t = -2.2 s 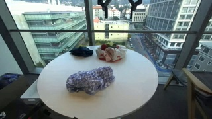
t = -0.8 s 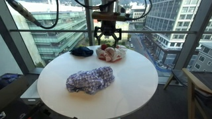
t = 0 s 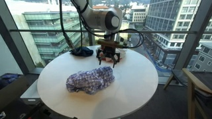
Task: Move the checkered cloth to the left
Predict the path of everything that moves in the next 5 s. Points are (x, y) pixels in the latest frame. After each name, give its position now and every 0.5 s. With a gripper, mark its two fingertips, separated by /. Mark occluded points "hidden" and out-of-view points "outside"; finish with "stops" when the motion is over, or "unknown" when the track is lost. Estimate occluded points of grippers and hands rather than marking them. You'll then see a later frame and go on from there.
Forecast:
purple checkered cloth: (91, 80) (91, 80) (91, 80) (91, 81) (91, 81) (93, 79) (94, 75) (95, 71) (96, 61) (94, 53) (86, 44)
gripper: (113, 68)/(101, 65) (109, 70)/(97, 67) (111, 71)/(99, 69) (110, 78)/(99, 75) (107, 79)/(102, 78) (108, 69)/(107, 69) (103, 60)/(102, 60) (100, 47)/(99, 46) (96, 31)/(95, 31) (93, 21)/(91, 21) (83, 8)/(82, 9)

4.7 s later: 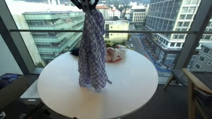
purple checkered cloth: (93, 51) (83, 41) (84, 38) (91, 49) (100, 68) (99, 74) (99, 80) (99, 82) stops
gripper: (91, 17)/(90, 17) (79, 4)/(78, 4) outside (90, 13)/(89, 13) (102, 44)/(101, 43) (100, 56)/(99, 56) (97, 68)/(96, 68) (99, 80)/(95, 79) (105, 78)/(93, 77) (104, 74)/(90, 74) (101, 73)/(88, 75)

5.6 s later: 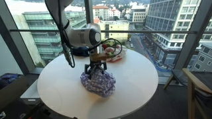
purple checkered cloth: (99, 83) (98, 83) (98, 83) (98, 83) (99, 83) (100, 81) (101, 74) (96, 61) (92, 54) (85, 53) (81, 56)
gripper: (102, 76)/(91, 79) (102, 79)/(91, 82) (102, 82)/(92, 84) (101, 84)/(93, 85) (99, 84)/(95, 85) (99, 81)/(97, 81) (100, 71)/(98, 71) (93, 59)/(91, 59) (88, 48)/(86, 48) (81, 50)/(79, 50) (78, 53)/(76, 53)

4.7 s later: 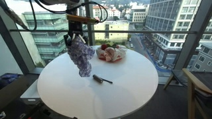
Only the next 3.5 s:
purple checkered cloth: (81, 55) (82, 58) (78, 64) (72, 69) (67, 74) (62, 77) stops
gripper: (78, 52)/(76, 52) (79, 54)/(77, 54) (76, 62)/(74, 62) (68, 68)/(66, 67) (63, 68)/(60, 67) (67, 67)/(58, 64) (76, 61)/(64, 59) (84, 57)/(71, 56)

